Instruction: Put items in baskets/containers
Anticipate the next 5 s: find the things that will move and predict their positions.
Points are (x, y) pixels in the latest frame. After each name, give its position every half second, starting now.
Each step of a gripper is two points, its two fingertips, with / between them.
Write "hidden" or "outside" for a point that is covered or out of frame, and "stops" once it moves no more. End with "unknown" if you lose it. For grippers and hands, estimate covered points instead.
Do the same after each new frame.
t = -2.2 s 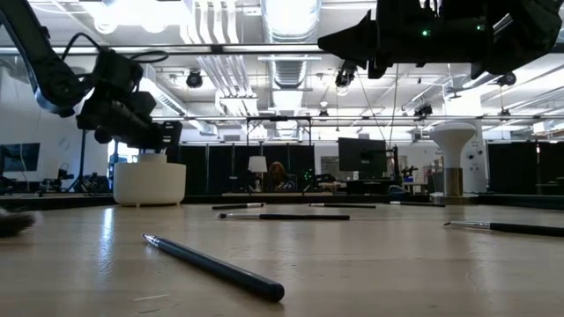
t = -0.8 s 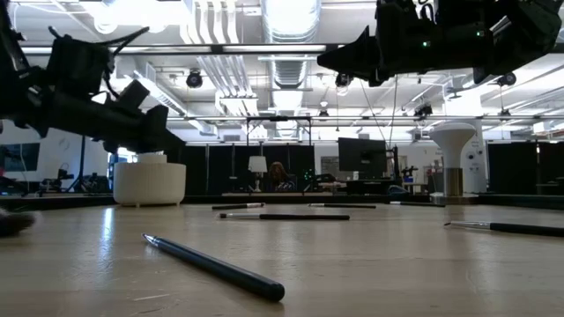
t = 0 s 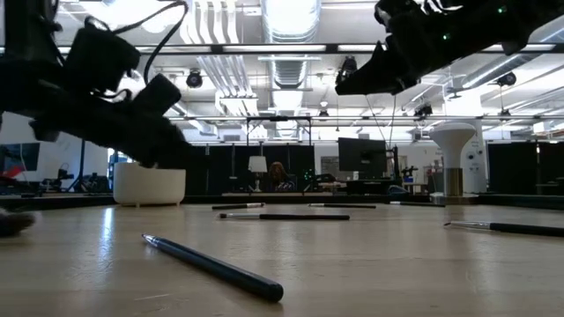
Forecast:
large fluffy makeup brush: (7, 223) (7, 223) (7, 223) (7, 223) (6, 222) (7, 213) (29, 148) (135, 68) (168, 76) (177, 92) (162, 118)
robot's left gripper: (215, 166)/(215, 166) (107, 173)/(105, 173) outside outside outside outside outside (136, 72)/(137, 69) (171, 63)/(171, 60) (179, 98)/(181, 97) (156, 119)/(158, 119)
robot's right gripper: (337, 91)/(337, 91) (341, 96)/(341, 96) (350, 112)/(350, 112) (350, 112)/(350, 112) (350, 112)/(350, 112) (350, 112)/(350, 112) (348, 108)/(348, 108) (347, 107)/(347, 107) (344, 100)/(344, 100) stops

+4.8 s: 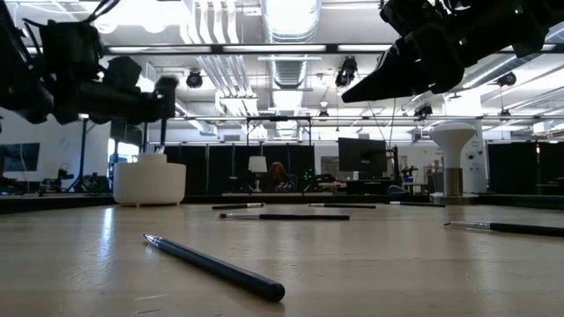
large fluffy makeup brush: (165, 113) (158, 126) (151, 138) (145, 146) (136, 156) (132, 161) stops
robot's left gripper: (163, 113)/(166, 113) (153, 131)/(155, 131) (149, 143)/(151, 143) (144, 148)/(147, 148) (133, 145)/(141, 145) (132, 131)/(141, 132) (167, 84)/(172, 82) (203, 124)/(203, 124) (225, 146)/(225, 146) (237, 146)/(237, 146) (240, 146)/(240, 146)
robot's right gripper: (343, 99)/(343, 99) (344, 100)/(343, 100) (344, 100)/(344, 100) (344, 100)/(344, 100) (344, 100)/(344, 100) (344, 101)/(344, 101) (346, 105)/(346, 105) (343, 98)/(343, 98) (366, 97)/(365, 98) (449, 134)/(447, 140) (482, 168)/(479, 172)

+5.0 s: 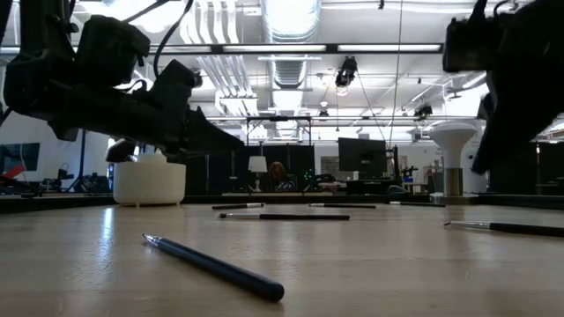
thin black angled brush: (516, 229) (516, 229) (516, 229) (439, 185) (362, 141) (299, 98) (282, 167) (313, 207) (352, 213) (386, 216) (398, 215)
robot's left gripper: (240, 146)/(240, 146) (239, 149)/(239, 149) (238, 152)/(238, 152) (244, 152)/(244, 152) (261, 124)/(262, 119) (269, 61)/(266, 51) (279, 53)/(276, 43) (276, 100)/(273, 92) (267, 136)/(264, 129) (267, 136)/(264, 130) (266, 140)/(263, 133)
robot's right gripper: (482, 168)/(479, 172) (466, 213)/(465, 210) (463, 233)/(461, 229) (436, 217)/(436, 217) (344, 127)/(344, 127) (289, 22)/(289, 23) (284, 11)/(284, 11) (302, 84)/(302, 84) (357, 169)/(361, 170) (367, 195)/(374, 197) (375, 209)/(383, 209)

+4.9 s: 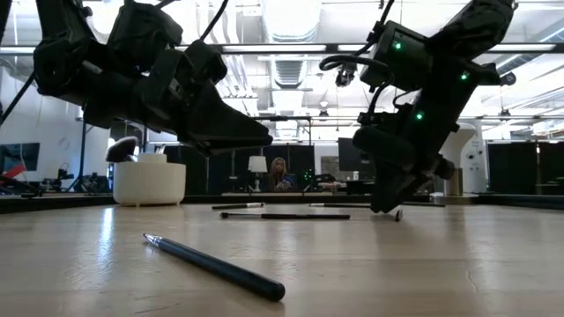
thin black angled brush: (398, 215) (398, 214) (400, 214) (405, 212) (416, 215) (417, 214) (408, 212) (399, 210) (395, 212) stops
robot's left gripper: (266, 139)/(263, 132) (265, 142)/(262, 135) (265, 142)/(262, 136) (264, 144)/(262, 137) (264, 144)/(261, 138) (264, 145)/(261, 138) (271, 143)/(270, 137) (269, 115)/(269, 108) (267, 106)/(267, 98) (268, 105)/(268, 96) (269, 111)/(269, 103)
robot's right gripper: (374, 210)/(382, 211) (397, 195)/(405, 195) (386, 205)/(395, 205) (393, 203)/(402, 203) (395, 209)/(403, 209) (390, 209)/(397, 209) (395, 213)/(397, 213) (375, 200)/(375, 200) (344, 155)/(344, 155) (427, 203)/(427, 203) (439, 224)/(439, 223)

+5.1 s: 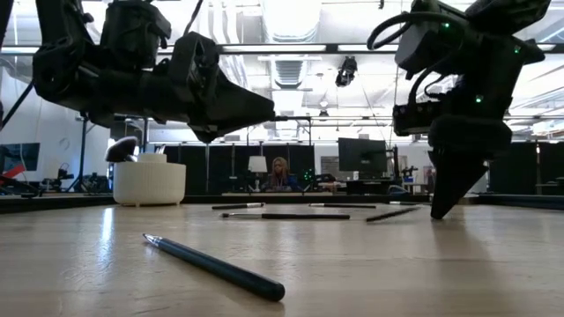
thin black angled brush: (396, 213) (390, 217) (390, 217) (388, 217) (377, 216) (359, 215) (425, 212) (404, 211) (378, 209) (367, 209) (372, 208)
robot's left gripper: (270, 114)/(270, 106) (274, 116)/(274, 109) (274, 117)/(274, 110) (274, 118)/(274, 110) (273, 119)/(274, 112) (273, 123)/(273, 116) (272, 124)/(273, 117) (272, 126)/(272, 119) (272, 126)/(272, 120) (271, 130)/(271, 124) (271, 130)/(272, 125)
robot's right gripper: (440, 229)/(440, 228) (422, 201)/(424, 202) (400, 205)/(405, 206) (401, 214)/(401, 214) (357, 206)/(357, 206) (339, 194)/(341, 195) (342, 220)/(346, 220) (392, 189)/(391, 188) (384, 204)/(376, 199) (361, 218)/(354, 215) (352, 216)/(351, 215)

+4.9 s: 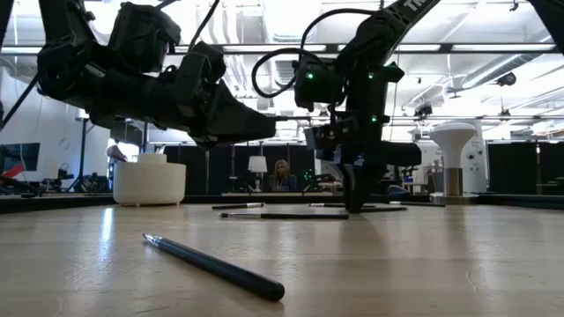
thin black angled brush: (372, 210) (373, 203) (352, 149) (329, 48) (296, 53) (281, 48) (217, 82) (171, 112) (152, 120) (151, 134) (150, 147)
robot's left gripper: (270, 131)/(271, 125) (271, 132)/(275, 126) (278, 102)/(279, 94) (296, 58)/(297, 49) (312, 39)/(313, 30) (301, 35)/(301, 34) (225, 75)/(226, 75) (179, 113)/(180, 113) (158, 114)/(159, 114) (156, 133)/(157, 133) (156, 138)/(158, 138)
robot's right gripper: (354, 221)/(352, 220) (348, 200)/(347, 200) (331, 119)/(331, 119) (329, 9)/(328, 9) (296, 10)/(296, 10) (299, 16)/(299, 17) (317, 30)/(317, 32) stops

